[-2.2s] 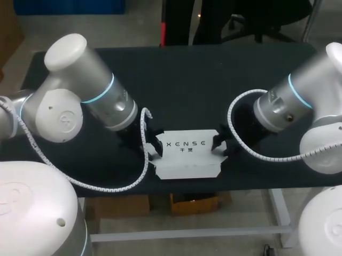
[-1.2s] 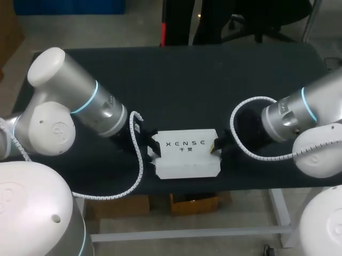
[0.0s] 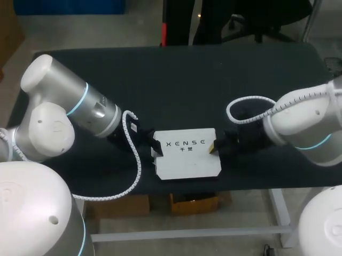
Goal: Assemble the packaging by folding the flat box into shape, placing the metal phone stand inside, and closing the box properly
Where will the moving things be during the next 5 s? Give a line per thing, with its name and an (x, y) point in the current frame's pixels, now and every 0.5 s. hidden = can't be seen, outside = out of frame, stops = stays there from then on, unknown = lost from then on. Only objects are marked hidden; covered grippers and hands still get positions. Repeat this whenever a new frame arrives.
white cardboard box: (187, 153) (187, 153) (188, 153) (188, 151) (189, 149) (189, 148) (189, 147) (189, 146) (189, 145) stops
robot's left gripper: (155, 154) (156, 154) (156, 153) (158, 150) (158, 145) (158, 142) (159, 139) (159, 137) (159, 134) (159, 131) (159, 127)
robot's right gripper: (219, 153) (219, 153) (219, 152) (220, 150) (220, 147) (220, 144) (219, 141) (219, 138) (219, 134) (219, 131) (219, 129)

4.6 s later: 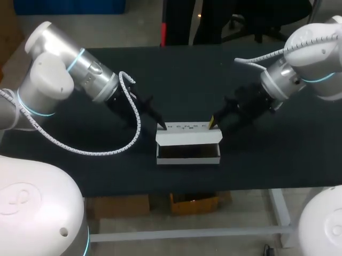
robot's left gripper: (159, 130) (159, 126) (159, 123) (159, 120) (159, 117) (160, 117) (159, 122) (157, 125) (156, 126) stops
robot's right gripper: (218, 131) (219, 129) (218, 125) (218, 121) (217, 119) (216, 118) (216, 122) (216, 125) (216, 128) stops

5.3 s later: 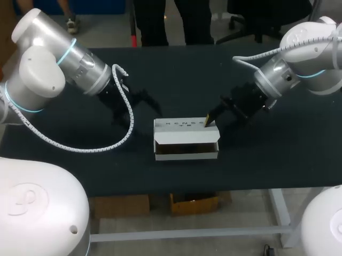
robot's left gripper: (150, 122) (149, 117) (155, 122) (163, 129) (163, 129) (163, 129) (166, 127) (168, 130) (169, 132) (169, 135) (171, 135)

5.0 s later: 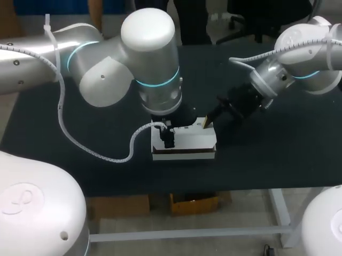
robot's left gripper: (171, 135) (169, 134) (170, 133) (169, 134) (169, 135) (169, 138) (171, 141) (171, 143) stops
robot's right gripper: (213, 131) (212, 131) (212, 131) (212, 131) (212, 131) (215, 129) (218, 127) (218, 127) (213, 129) (209, 136) (209, 139)

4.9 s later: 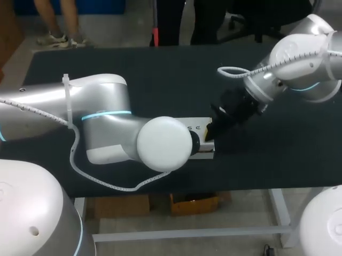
robot's left gripper: (170, 144) (171, 144) (172, 142) (164, 137) (163, 140) (162, 142) (162, 146) (162, 143) (159, 146) (161, 143) (165, 154)
robot's right gripper: (209, 138) (210, 141) (210, 141) (210, 141) (210, 142) (212, 144) (212, 148) (212, 143) (212, 148) (216, 135) (238, 123)

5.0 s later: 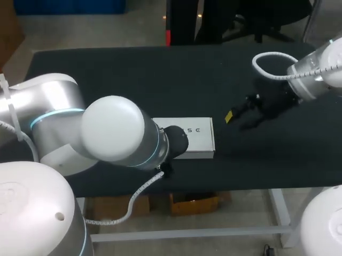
robot's left gripper: (165, 154) (168, 168) (172, 175) (172, 174) (177, 181) (179, 183) (179, 184) (179, 184) (179, 184) (182, 173) (184, 166)
robot's right gripper: (238, 123) (260, 114) (273, 113) (276, 114) (283, 108) (287, 99) (285, 93) (284, 93) (284, 90) (286, 84) (281, 76)

